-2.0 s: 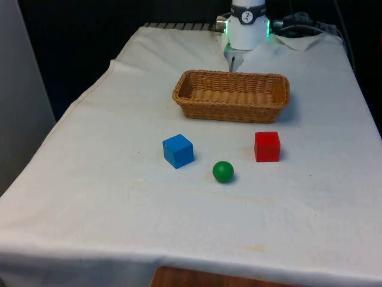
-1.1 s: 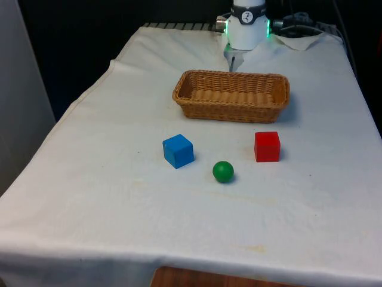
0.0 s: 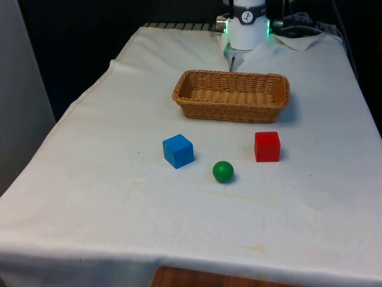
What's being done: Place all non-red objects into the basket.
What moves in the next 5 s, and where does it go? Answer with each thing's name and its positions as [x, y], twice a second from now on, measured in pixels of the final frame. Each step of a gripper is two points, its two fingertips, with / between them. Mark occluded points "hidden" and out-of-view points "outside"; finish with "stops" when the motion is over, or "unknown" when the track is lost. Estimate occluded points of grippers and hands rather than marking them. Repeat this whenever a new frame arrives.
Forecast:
black two-finger gripper: [232, 18]/[283, 18] [223, 25]/[275, 25] [210, 40]/[261, 41] [199, 55]/[248, 58] [191, 69]/[238, 73] [188, 79]/[232, 87] [184, 91]/[227, 100] [179, 101]/[220, 112] [172, 112]/[209, 124] [170, 122]/[204, 135] [170, 131]/[202, 146]

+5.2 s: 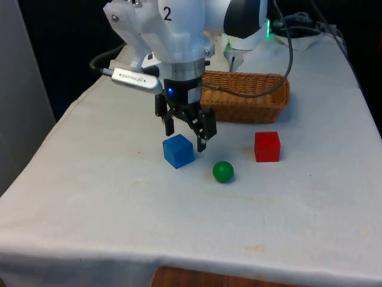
blue cube: [178, 151] [178, 151] [178, 151] [175, 150] [172, 146] [170, 124] [169, 103] [168, 82] [172, 66] [178, 54] [183, 45]
black two-finger gripper: [169, 135]/[201, 151] [164, 138]/[195, 154] [159, 141]/[189, 158] [163, 142]/[182, 158] [160, 137]/[179, 154] [158, 116]/[178, 133] [156, 95]/[178, 111] [153, 75]/[178, 90] [158, 59]/[184, 73] [164, 48]/[189, 61] [169, 40]/[195, 51]

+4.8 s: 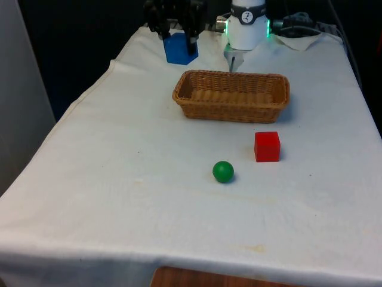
blue cube: [181, 48] [187, 40] [195, 36] [199, 42] [203, 49] [212, 61] [221, 73] [226, 82] [226, 88] stops
black two-finger gripper: [167, 43]/[192, 54] [174, 35]/[198, 45] [182, 31]/[207, 40] [186, 38]/[210, 46] [192, 45]/[214, 53] [201, 59]/[223, 65] [210, 73]/[231, 77] [215, 84]/[237, 86] [213, 90]/[238, 92] [212, 90]/[241, 91] [211, 81]/[244, 83]

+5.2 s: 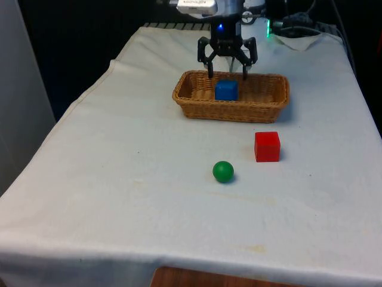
black two-finger gripper: [211, 78]/[245, 79] [216, 69]/[253, 69] [223, 66]/[262, 65] [229, 69]/[270, 68] [234, 75]/[277, 74] [235, 85]/[279, 83] [228, 102]/[273, 99] [218, 122]/[263, 120] [207, 143]/[252, 142] [202, 161]/[247, 161] [200, 167]/[244, 166]

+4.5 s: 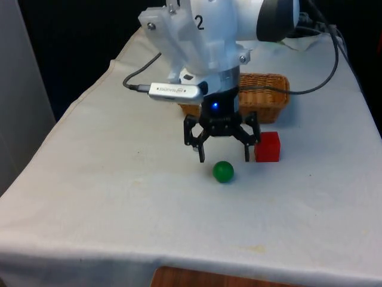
green ball: [223, 172] [223, 172] [223, 172] [222, 171] [218, 170] [215, 169] [211, 144] [211, 117] [216, 93] [228, 74] [241, 56]
black two-finger gripper: [202, 161]/[247, 161] [200, 167]/[244, 166] [197, 172]/[241, 171] [196, 176]/[237, 175] [199, 178]/[232, 178] [202, 180]/[227, 180] [199, 157]/[224, 156] [199, 129]/[225, 127] [204, 105]/[230, 102] [217, 88]/[243, 83] [230, 70]/[256, 64]

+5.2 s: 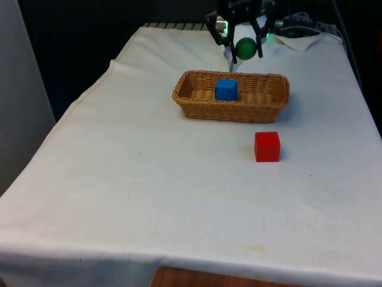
green ball: [246, 48] [247, 44] [249, 40] [251, 39] [258, 51] [263, 59] [266, 77] [264, 85] [267, 92] [269, 98] [269, 99]
black two-finger gripper: [235, 63]/[261, 57] [237, 58]/[262, 52] [239, 53]/[263, 48] [242, 52]/[265, 47] [248, 62]/[270, 58] [253, 70]/[275, 67] [255, 88]/[276, 85] [254, 95]/[275, 93] [248, 95]/[279, 93] [244, 92]/[282, 89] [242, 77]/[281, 73]

